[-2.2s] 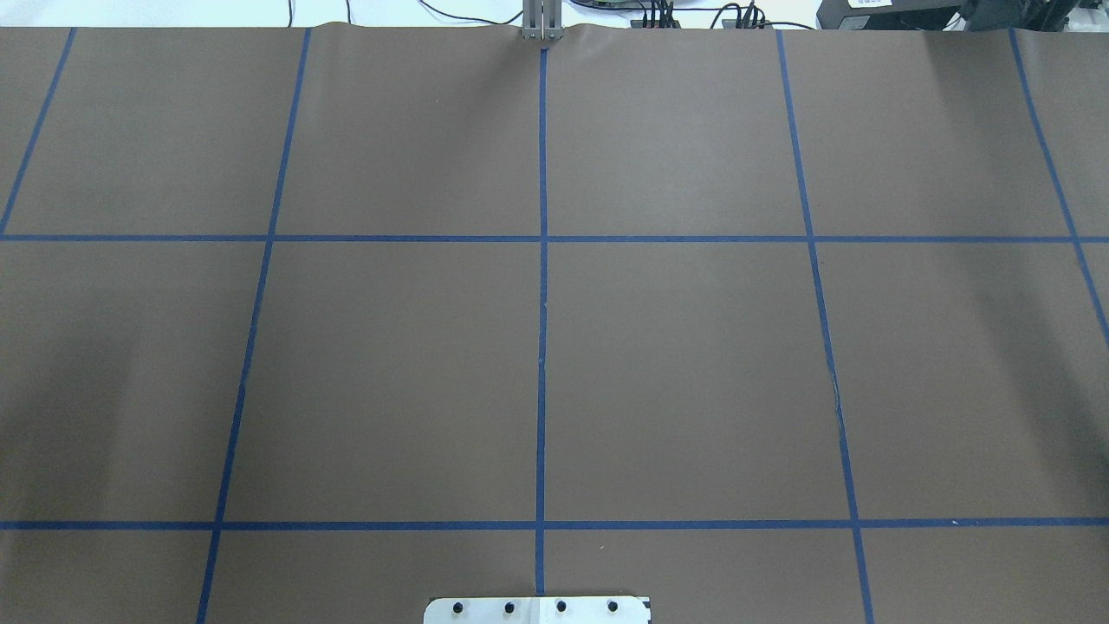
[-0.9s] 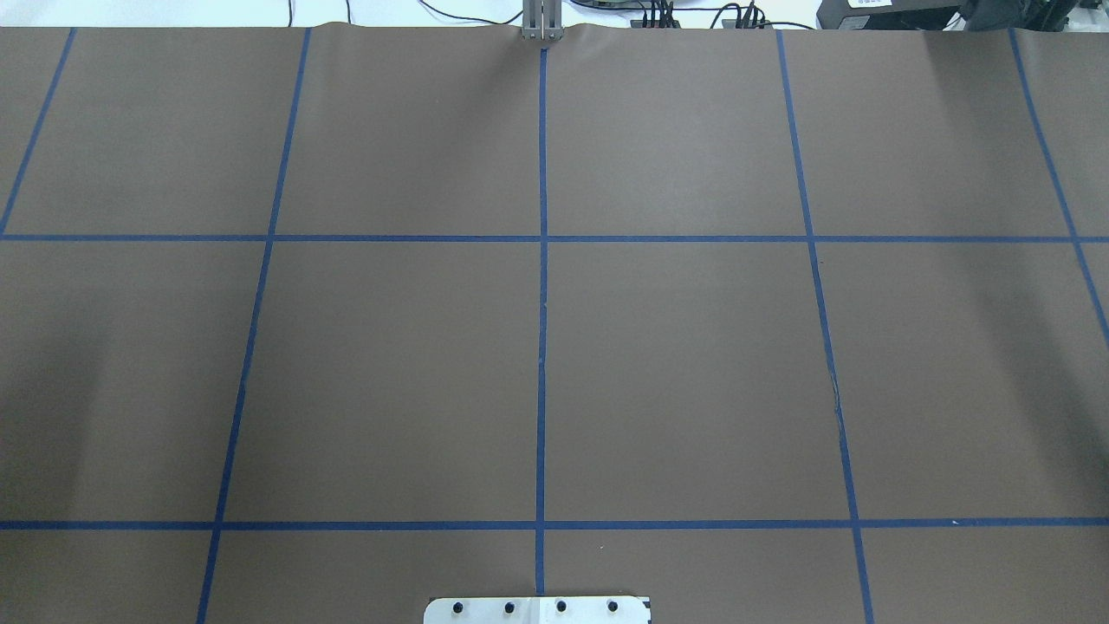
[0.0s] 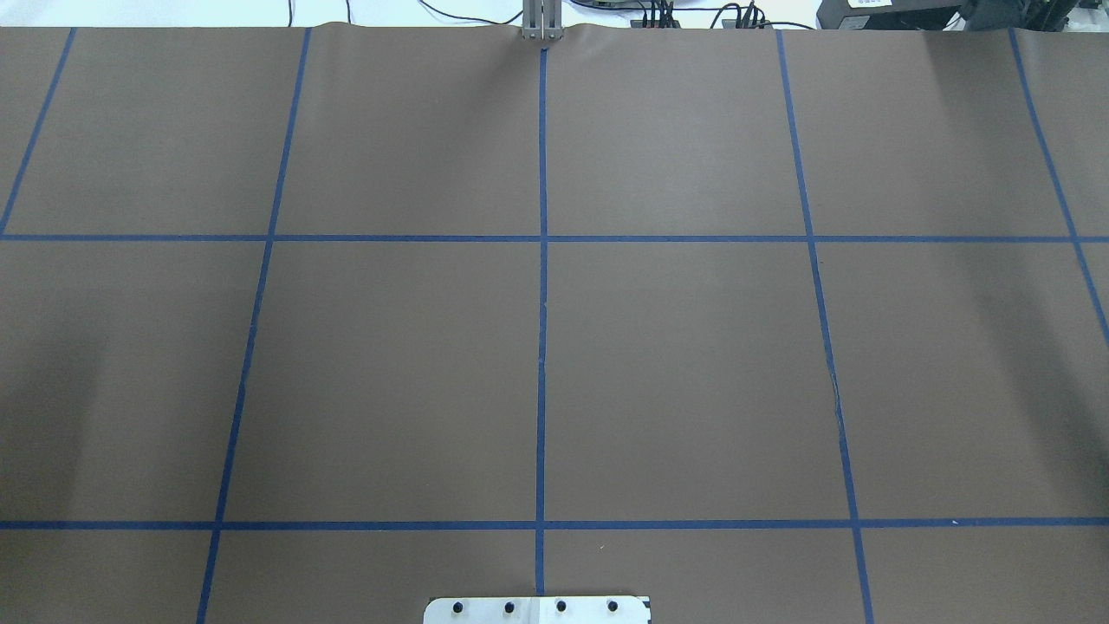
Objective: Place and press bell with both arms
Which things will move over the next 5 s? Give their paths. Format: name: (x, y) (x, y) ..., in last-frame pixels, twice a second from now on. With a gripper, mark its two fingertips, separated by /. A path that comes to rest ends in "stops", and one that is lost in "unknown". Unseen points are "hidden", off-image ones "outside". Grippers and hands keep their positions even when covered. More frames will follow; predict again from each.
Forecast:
light blue desk bell: hidden hidden hidden hidden (55, 444) (169, 351) (293, 300) (417, 249) (497, 261) (532, 272) (535, 284)
robot's left gripper: outside outside outside outside/(19, 573) (81, 461)/(122, 463) (166, 367)/(208, 367) (279, 286)/(322, 283) (416, 273)/(457, 267) (508, 285)/(547, 278) (523, 292)/(560, 285) (523, 300)/(562, 293)

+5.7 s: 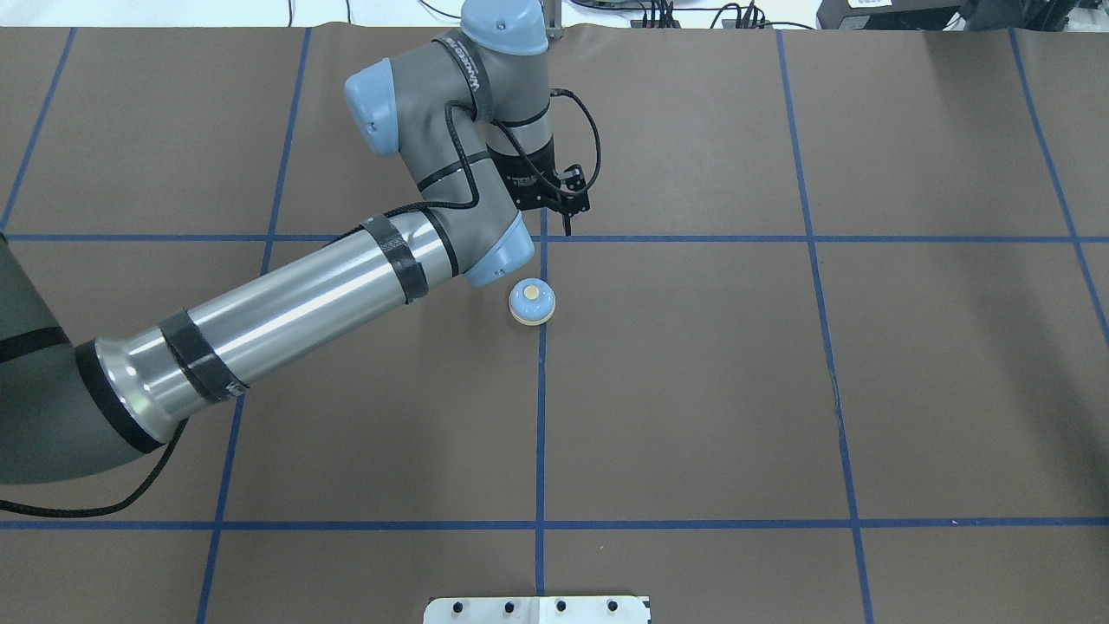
robot's left gripper: (511, 276)/(571, 264) (461, 236)/(525, 223) (279, 215)/(343, 216) (56, 193)/(121, 205) outside outside outside stops
robot's right gripper: outside outside outside (1093, 165)/outside (927, 145)/(993, 142) (743, 171)/(805, 167) (576, 236)/(642, 230) (529, 284)/(558, 281) (529, 291)/(529, 291) stops

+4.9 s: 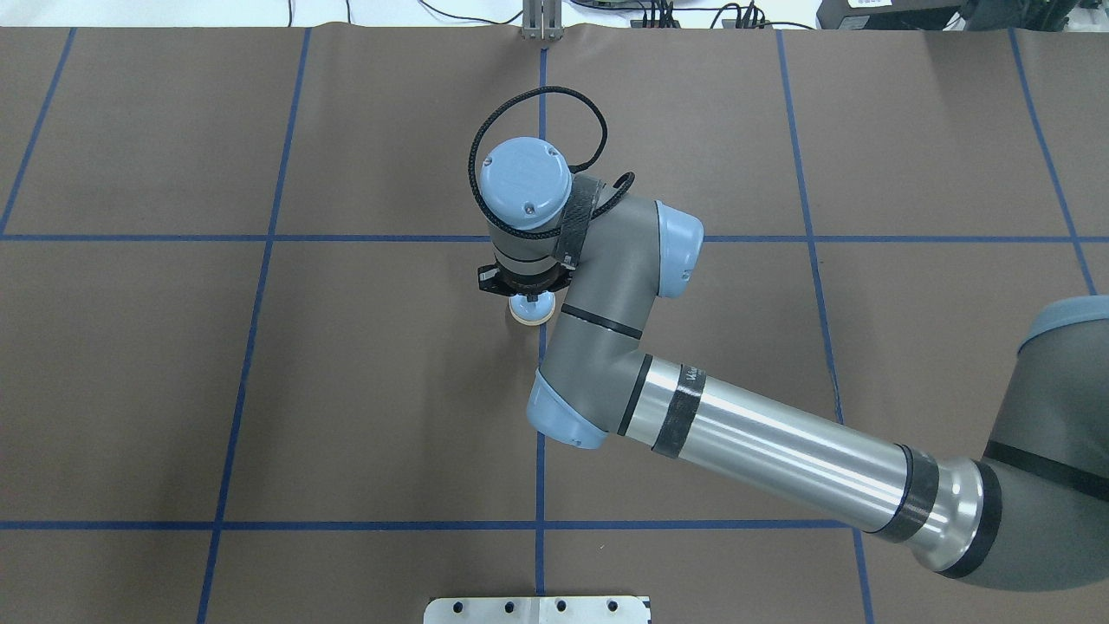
robot's right gripper: (532, 294)/(532, 294) (534, 295)/(534, 295) (529, 290)/(529, 290) (542, 257)/(550, 257) (645, 187)/(703, 184) (856, 114)/(919, 100) (1072, 132)/outside outside outside outside outside

